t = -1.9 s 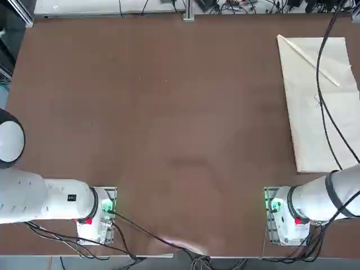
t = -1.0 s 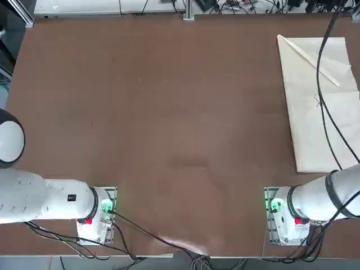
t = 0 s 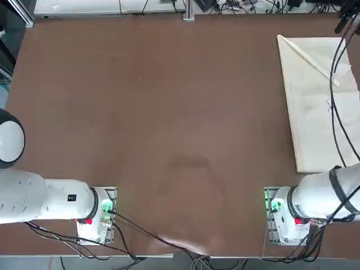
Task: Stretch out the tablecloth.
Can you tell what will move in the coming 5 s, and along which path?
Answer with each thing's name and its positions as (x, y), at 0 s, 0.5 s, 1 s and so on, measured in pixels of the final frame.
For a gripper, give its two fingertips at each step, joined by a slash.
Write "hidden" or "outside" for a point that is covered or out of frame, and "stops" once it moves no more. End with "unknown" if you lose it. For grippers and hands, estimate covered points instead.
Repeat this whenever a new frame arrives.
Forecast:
right gripper: outside outside (344, 69)/(358, 74) (340, 72)/(353, 78) (332, 78)/(344, 86) (329, 80)/(341, 87) (328, 80)/(338, 86) (329, 78)/(336, 83) (329, 76)/(333, 79) (329, 75)/(331, 77) (326, 73)/(327, 75)

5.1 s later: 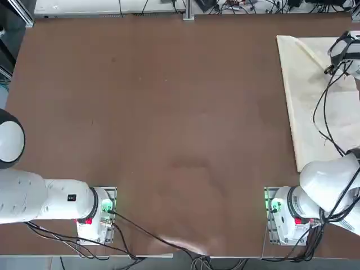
cream tablecloth: (322, 106) (322, 105) (321, 105) (320, 103) (318, 102) (316, 101) (310, 101) (304, 101) (300, 101) (296, 101) (294, 101)
right gripper: (325, 72)/(326, 74) (308, 69)/(309, 70) (286, 66)/(288, 68) (272, 64)/(273, 66) (262, 62)/(264, 64) (254, 56)/(256, 57) (245, 48)/(246, 50) (238, 44)/(239, 46) (235, 39)/(236, 40) (232, 33)/(233, 35) (231, 32)/(231, 34)

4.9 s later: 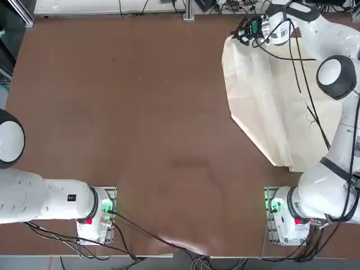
cream tablecloth: (295, 101) (293, 101) (291, 101) (289, 102) stops
right gripper: (231, 33)/(232, 34) (229, 32)/(230, 33) (227, 32)/(227, 34) (224, 32)/(224, 35) (222, 32)/(222, 36) (222, 29)/(222, 37) (223, 26)/(223, 38) (225, 21)/(229, 39) (226, 43)/(236, 54) (229, 70)/(241, 74) (228, 97)/(238, 96)

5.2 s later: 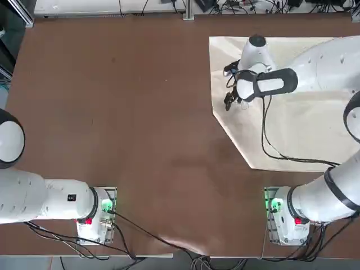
cream tablecloth: (287, 102) (287, 102) (287, 102) (287, 102) (287, 102) (288, 101) (290, 98) (294, 95) (296, 93) (298, 92) (299, 91)
right gripper: (227, 110)/(236, 106) (227, 121)/(235, 115) (228, 133)/(234, 124) (228, 141)/(233, 130) (228, 140)/(232, 131) (228, 130)/(231, 129) (233, 116)/(235, 115) (242, 96)/(244, 97) (256, 87)/(257, 88) (264, 80)/(266, 81) (269, 75)/(270, 76)

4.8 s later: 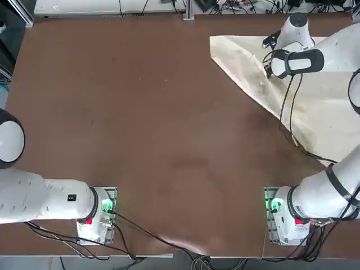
right gripper: (267, 77)/(269, 78) (270, 73)/(272, 74) (267, 74)/(277, 74) (262, 76)/(275, 75) (259, 81)/(273, 84) (259, 87)/(273, 92) (260, 88)/(273, 92) (262, 88)/(272, 92) (265, 89)/(270, 91) stops

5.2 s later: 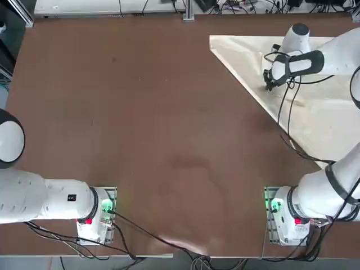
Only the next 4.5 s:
cream tablecloth: (300, 91) (300, 91) (300, 91) (299, 90) (296, 90) (294, 89) (291, 90) (289, 92) (286, 96) (286, 102)
right gripper: (268, 89)/(270, 91) (269, 87)/(271, 88) (268, 86)/(271, 87) (257, 88)/(260, 89) (243, 95)/(245, 96) (228, 101)/(230, 102) (227, 113)/(229, 114) (229, 121)/(231, 122) (229, 133)/(232, 134) (231, 143)/(233, 143)

